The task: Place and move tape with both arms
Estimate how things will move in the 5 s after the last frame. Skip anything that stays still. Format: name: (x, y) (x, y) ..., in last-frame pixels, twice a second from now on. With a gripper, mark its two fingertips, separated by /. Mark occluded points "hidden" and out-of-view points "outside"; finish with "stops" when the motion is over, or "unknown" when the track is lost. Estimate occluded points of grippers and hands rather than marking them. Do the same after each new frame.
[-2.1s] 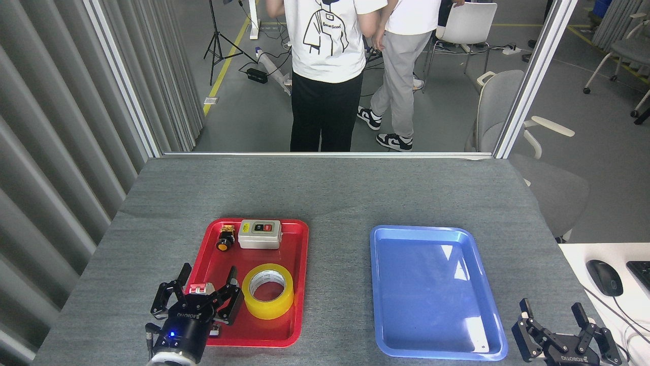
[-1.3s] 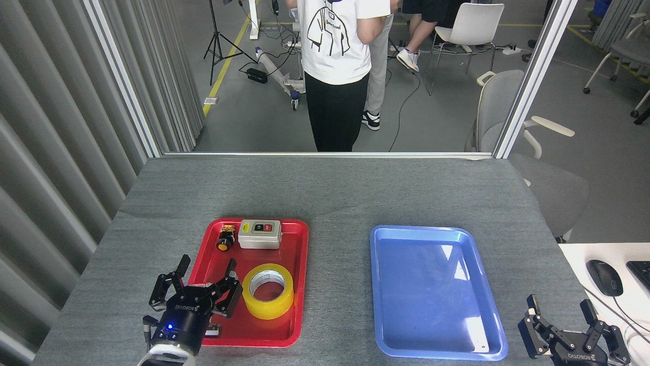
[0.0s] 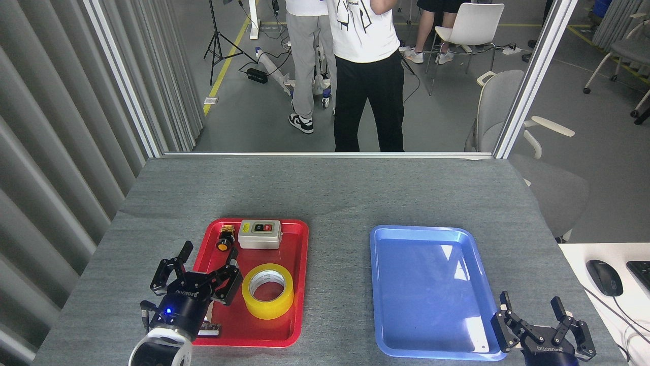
yellow tape roll: (268, 291) (268, 291) (268, 291) (268, 291) (268, 291) (265, 290) (259, 288) (262, 285) (277, 246) (303, 251) (344, 313)
robot's left gripper: (192, 241)/(234, 245) (225, 230)/(263, 238) (246, 271)/(281, 271) (241, 272)/(277, 276) (236, 277)/(265, 282) (234, 277)/(255, 282) (231, 277)/(246, 280) (243, 274)/(248, 276) (265, 238)/(265, 238) (310, 262)/(310, 262) (350, 311)/(350, 311)
robot's right gripper: (553, 297)/(505, 293) (549, 300)/(502, 297) (534, 295)/(488, 297) (521, 289)/(476, 294) (519, 289)/(475, 293) (511, 291)/(467, 294) (507, 288)/(464, 291) (508, 288)/(465, 290) (512, 286)/(468, 288) (510, 282)/(476, 285) (515, 293)/(511, 302)

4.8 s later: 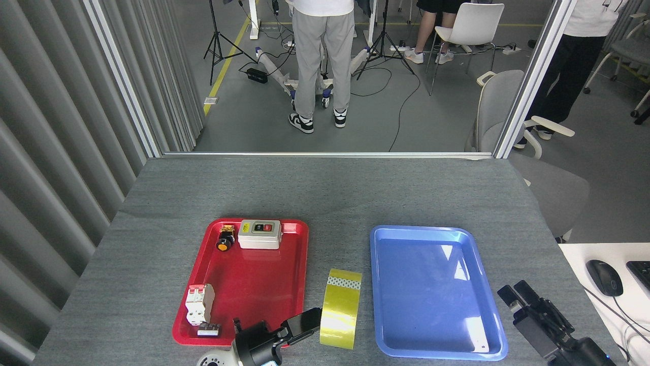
yellow tape roll: (340, 309) (346, 315) (343, 311) (336, 306) (332, 303) (332, 300) (331, 299) (328, 296) (325, 292) stops
robot's left gripper: (345, 306)/(345, 306) (350, 310)/(350, 310) (347, 307)/(347, 307) (337, 302)/(337, 302) (335, 300)/(335, 300) (335, 296)/(335, 296) (333, 295)/(333, 295) (330, 294)/(330, 294) (325, 287)/(326, 287) (305, 289)/(306, 283) (299, 279)/(303, 275)
robot's right gripper: (517, 283)/(504, 289) (497, 324)/(493, 338) (446, 313)/(441, 334) (409, 312)/(401, 343) (380, 307)/(374, 342) (357, 298)/(350, 337) (334, 290)/(326, 322) (330, 296)/(325, 315) (327, 302)/(325, 311) (326, 304)/(324, 311) (323, 307)/(323, 310)

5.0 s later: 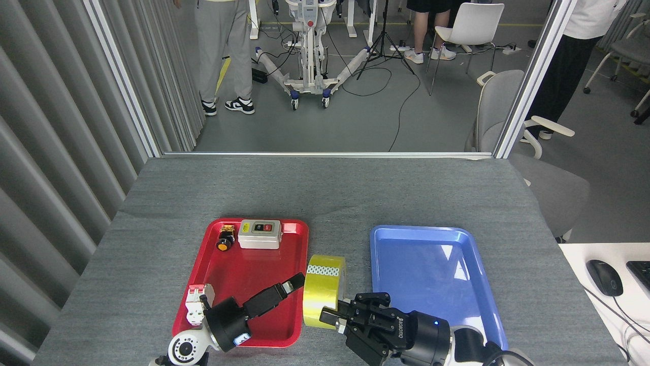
yellow tape roll: (324, 291) (391, 255) (432, 233) (437, 252) (445, 260) (437, 281) (431, 285) stops
robot's left gripper: (299, 279)/(303, 275) (248, 255)/(260, 251) (183, 229)/(221, 233) (214, 249)/(255, 253) (225, 247)/(265, 253) (221, 245)/(260, 252) (210, 248)/(250, 254) (186, 252)/(226, 252) (179, 267)/(220, 267) (156, 272)/(197, 268) (160, 266)/(203, 266)
robot's right gripper: (323, 307)/(323, 310) (392, 267)/(391, 268) (423, 240)/(422, 241) (422, 259)/(420, 259) (435, 259)/(433, 259) (420, 283)/(419, 283) (427, 283)/(398, 283) (431, 266)/(397, 265) (466, 226)/(429, 228) (497, 235)/(452, 240) (519, 279)/(472, 282)

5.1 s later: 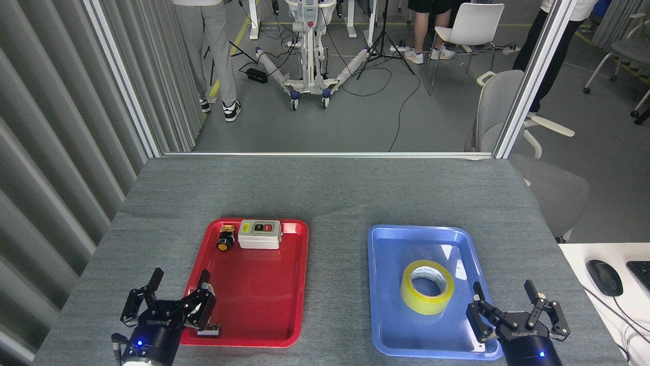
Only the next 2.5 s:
robot's right gripper: (526, 282)/(479, 283) (538, 304)/(490, 303) (537, 305)/(490, 304) (535, 311)/(487, 312) (537, 308)/(489, 310) (538, 282)/(490, 284)

